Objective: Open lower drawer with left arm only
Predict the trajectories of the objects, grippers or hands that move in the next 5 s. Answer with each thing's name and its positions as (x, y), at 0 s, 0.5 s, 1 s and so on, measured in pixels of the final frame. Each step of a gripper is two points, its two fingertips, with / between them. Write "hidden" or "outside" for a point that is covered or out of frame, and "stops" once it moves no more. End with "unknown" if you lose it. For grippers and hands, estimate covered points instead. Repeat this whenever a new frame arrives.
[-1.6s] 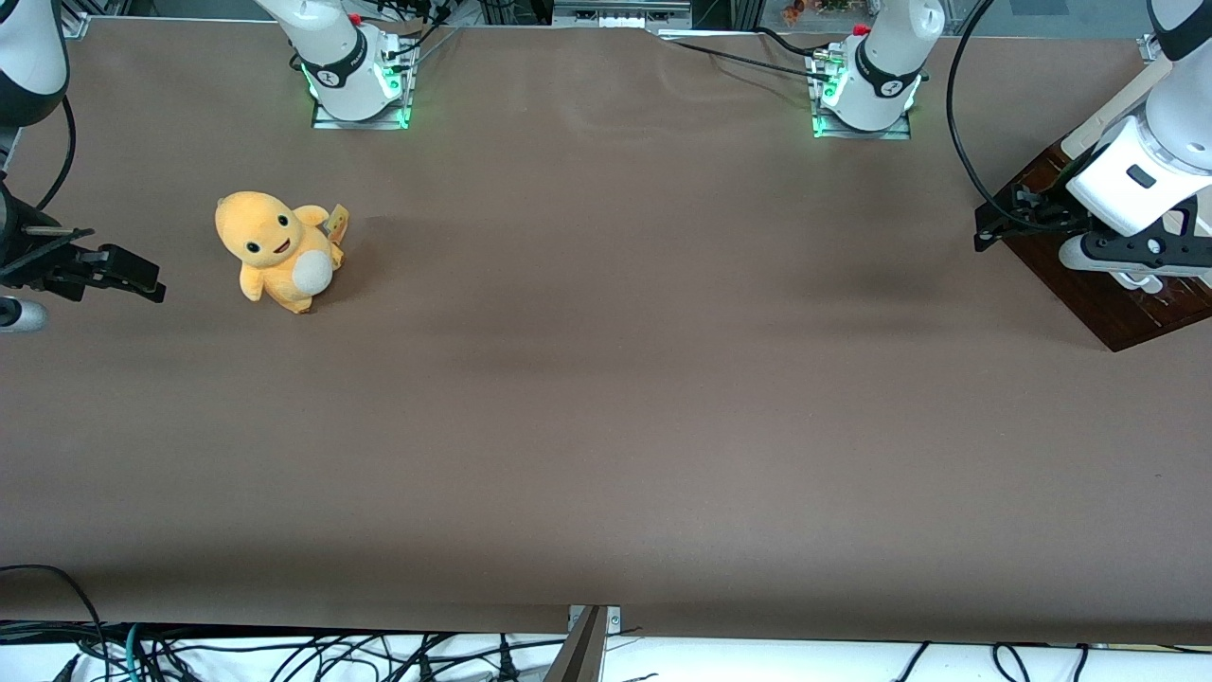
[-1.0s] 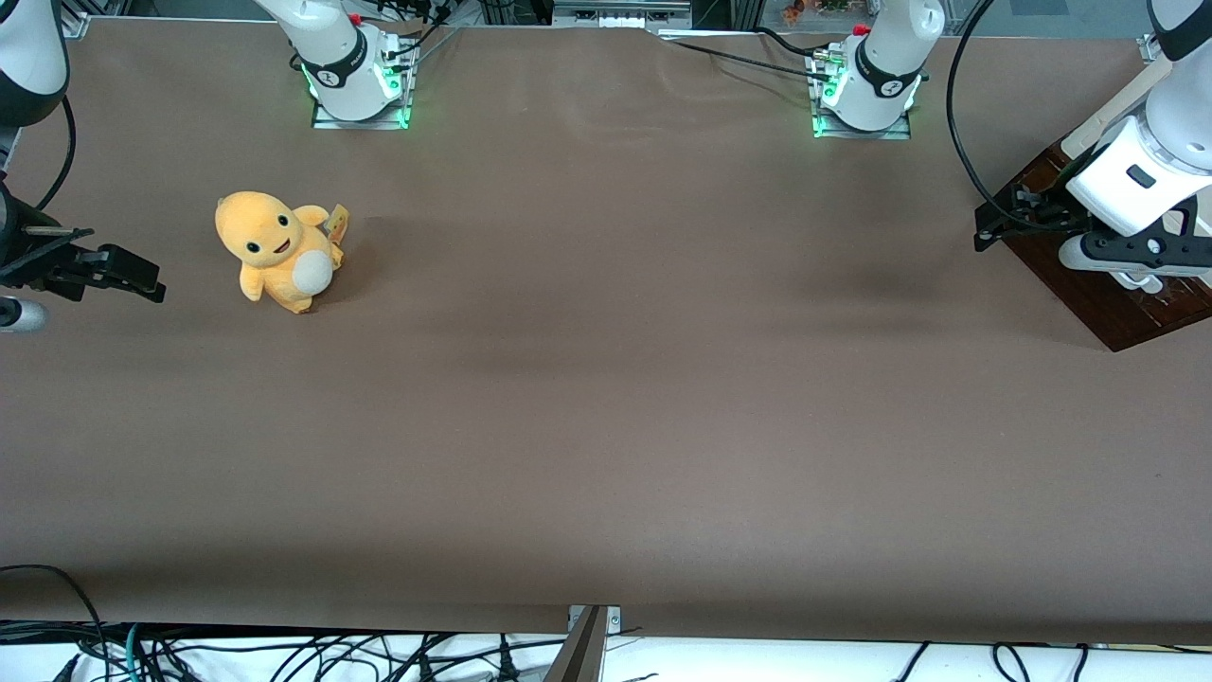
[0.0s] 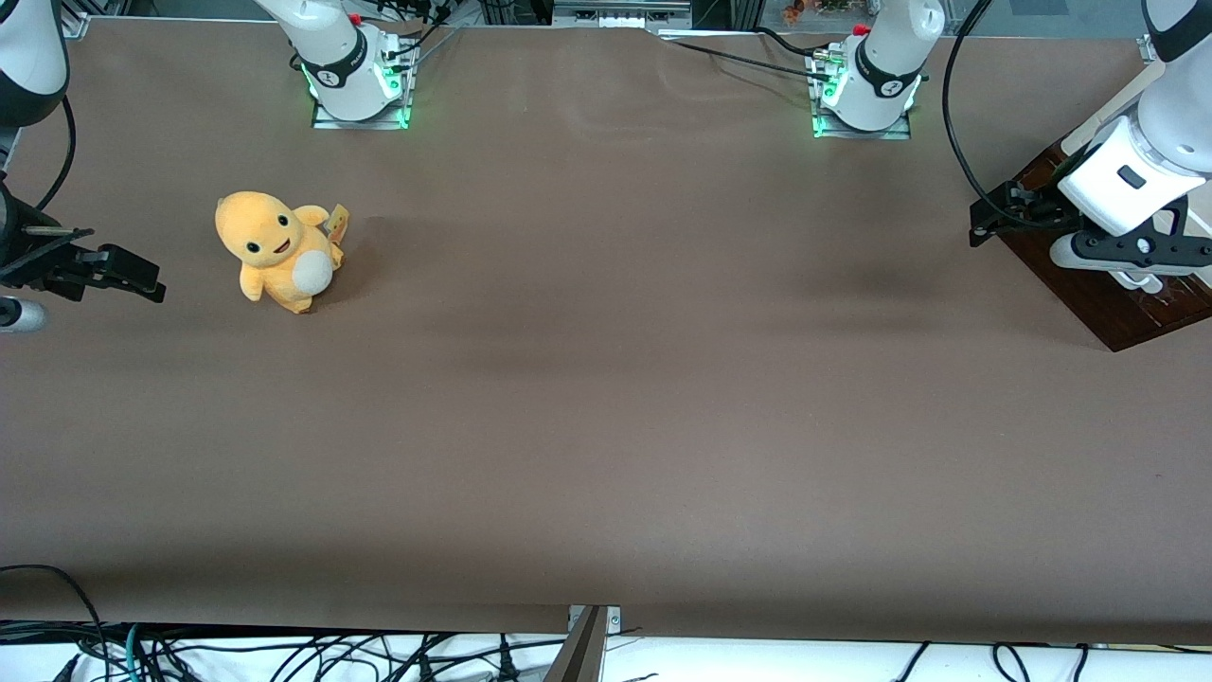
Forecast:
gripper: (973, 240)/(1048, 245) (969, 244)/(1043, 249) (973, 252)/(1046, 255) (1064, 245)/(1153, 236) (1076, 264)/(1157, 241) (1067, 269)/(1130, 244) (1066, 264)/(1117, 239) (1078, 253)/(1118, 233) (1075, 243)/(1100, 229) (1083, 245)/(1103, 233) (1090, 240)/(1099, 235)

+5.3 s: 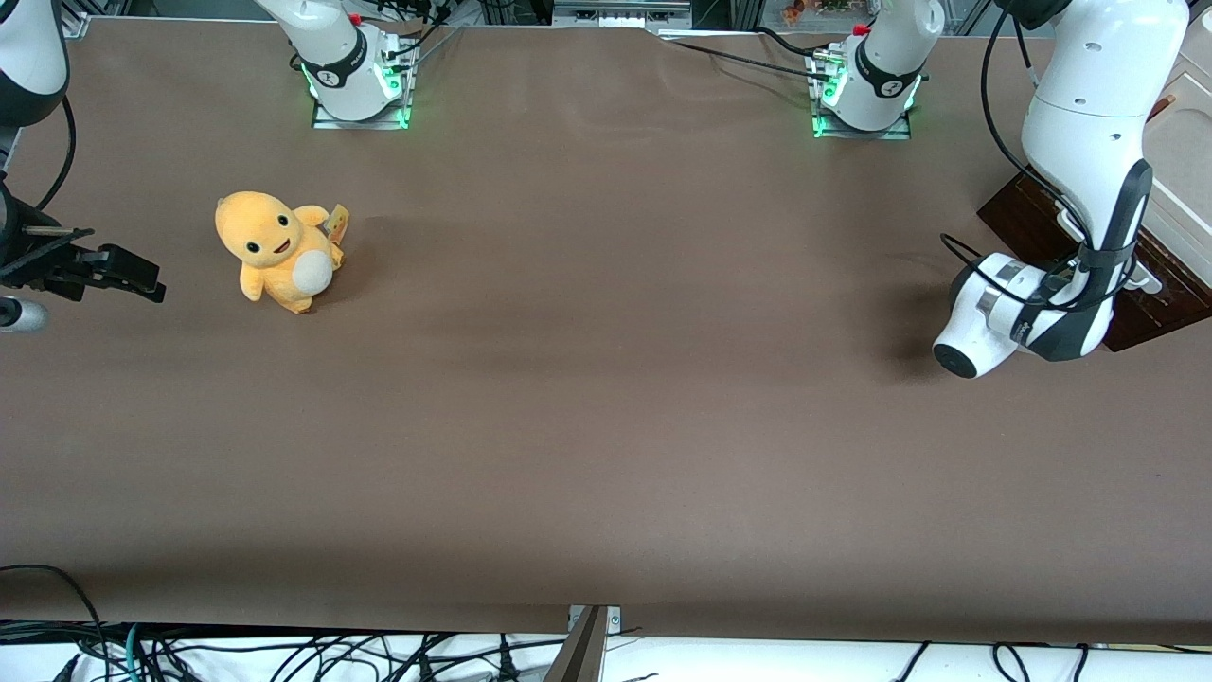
dark wooden drawer with metal handle: (1167, 214) (1163, 216) (1153, 224) (1143, 231) (1134, 237) (1126, 243) (1122, 246) stops
gripper: (1090, 240)/(1099, 235) (1088, 242)/(1096, 237) (1077, 250)/(1085, 245) (1069, 260)/(1077, 254) (1059, 265)/(1067, 259) (1053, 267)/(1061, 262) (1047, 271)/(1054, 266) (1046, 272)/(1054, 267) (1046, 272)/(1054, 267) (1023, 277)/(1049, 260) (1010, 285)/(1048, 260)

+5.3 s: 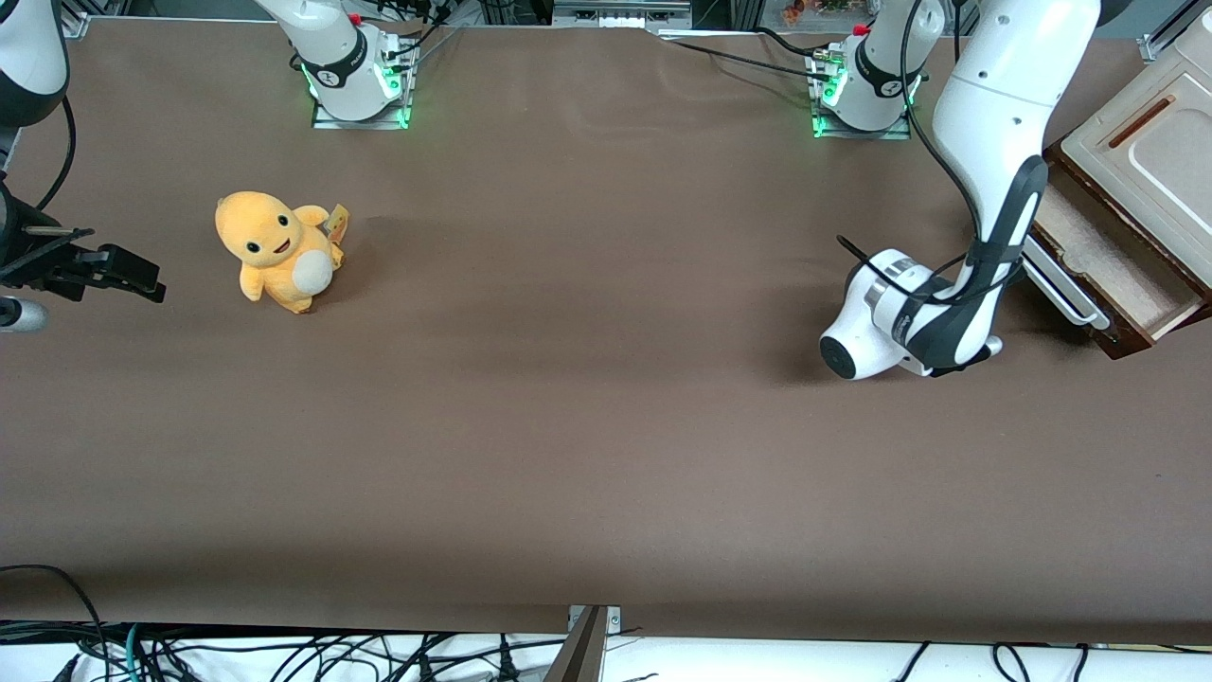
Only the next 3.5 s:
gripper: (978, 289)/(1022, 267) (923, 302)/(980, 285) (886, 318)/(949, 306) (862, 346)/(924, 346) (900, 369)/(967, 376) (946, 337)/(1021, 346) (981, 307)/(1053, 310) (999, 264)/(1076, 267)

